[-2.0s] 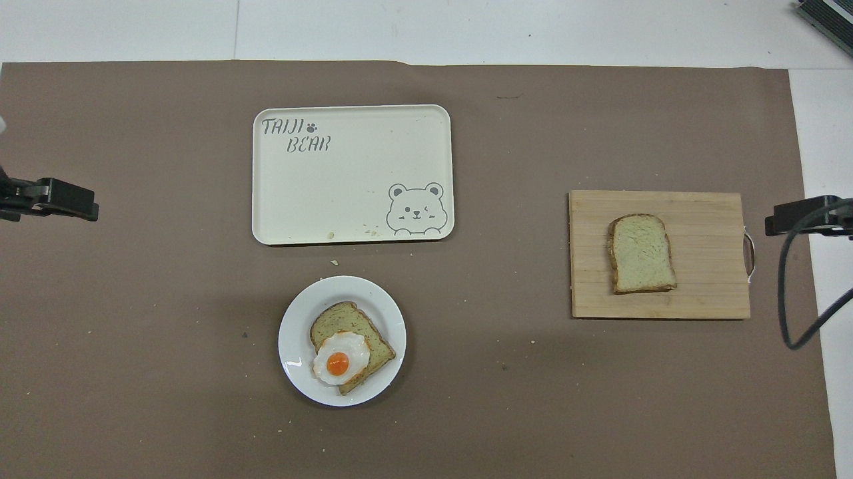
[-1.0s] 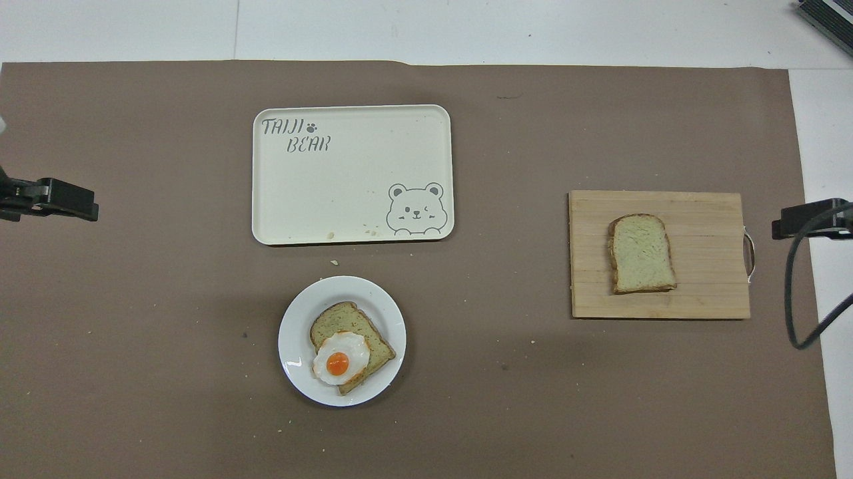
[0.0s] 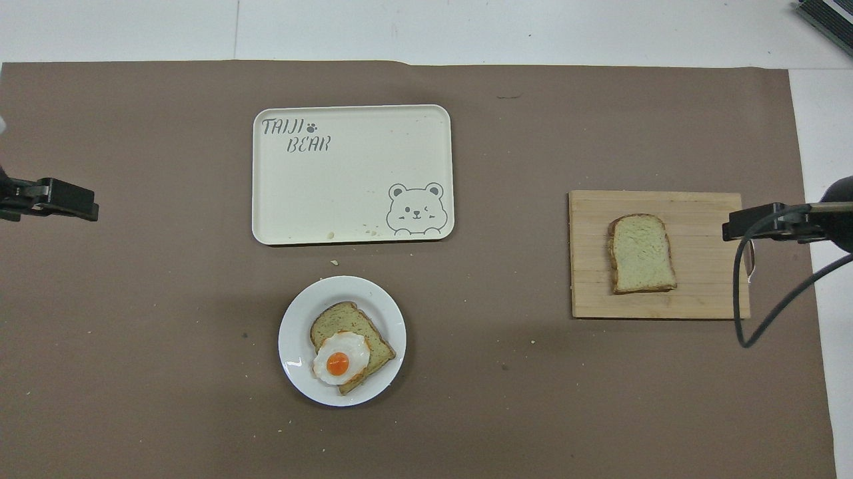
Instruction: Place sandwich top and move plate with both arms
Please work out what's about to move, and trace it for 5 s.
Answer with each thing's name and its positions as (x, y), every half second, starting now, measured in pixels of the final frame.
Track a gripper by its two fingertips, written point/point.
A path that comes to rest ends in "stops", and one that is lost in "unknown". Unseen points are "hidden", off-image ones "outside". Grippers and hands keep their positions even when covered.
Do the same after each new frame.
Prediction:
plain bread slice: (642, 254) (642, 254) (642, 254) (642, 254) (643, 254) (644, 254) (643, 252) (630, 248) (598, 245) (471, 282) (372, 315)
robot's right gripper: (798, 234)/(727, 232) (740, 238)/(680, 238) (701, 235)/(651, 234) (683, 236)/(639, 237) (676, 246)/(643, 250) (664, 247)/(649, 248) (661, 246)/(656, 247) (663, 240)/(658, 240) (629, 240)/(623, 240) (503, 276)/(496, 276) (399, 310)/(393, 311)

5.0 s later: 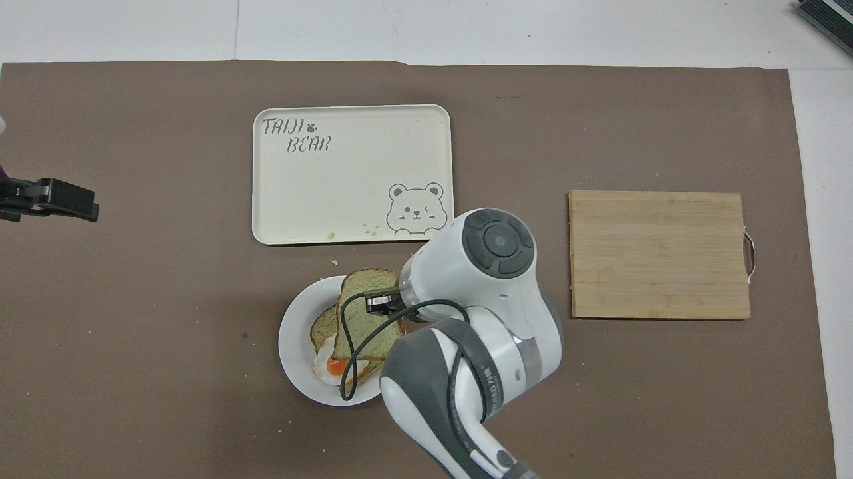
plain bread slice: (371, 315) (342, 342) (343, 344) (344, 342) (344, 342) (344, 342) (344, 342) (344, 342) (344, 342) (344, 343) (346, 351)
robot's left gripper: (90, 212)/(17, 214) (90, 212)/(17, 214) (90, 212)/(17, 214) (90, 212)/(17, 214) (95, 212)/(23, 213) (165, 244)/(106, 246) (229, 291)/(183, 292) (265, 328)/(229, 324) (296, 349)/(272, 346) (309, 356)/(287, 352) (308, 358)/(301, 357)
robot's right gripper: (398, 311)/(391, 311) (364, 338)/(358, 339) (369, 336)/(363, 337) (397, 311)/(358, 318) (495, 243)/(441, 247) (605, 225)/(545, 222) (724, 238)/(657, 233) (825, 228)/(745, 220) outside/(776, 221) outside/(775, 239) outside/(776, 240)

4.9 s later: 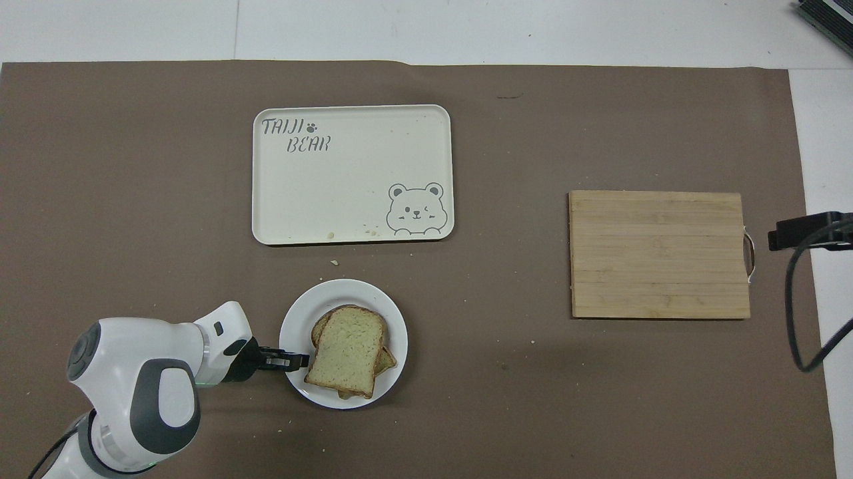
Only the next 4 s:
plain bread slice: (346, 351) (345, 348) (342, 334) (333, 290) (327, 213) (331, 166) (347, 165) stops
round white plate: (344, 343) (341, 340) (337, 327) (328, 285) (322, 210) (326, 166) (344, 166) stops
bread slice with egg topping: (352, 353) (348, 350) (342, 336) (335, 295) (331, 220) (335, 174) (354, 172) stops
robot's left gripper: (308, 358)/(300, 356) (302, 352)/(298, 352) (292, 330)/(289, 330) (284, 293)/(282, 293) (273, 210)/(271, 212) (283, 179)/(282, 180) (300, 175)/(287, 186) (247, 183)/(205, 190) (150, 180)/(90, 177)

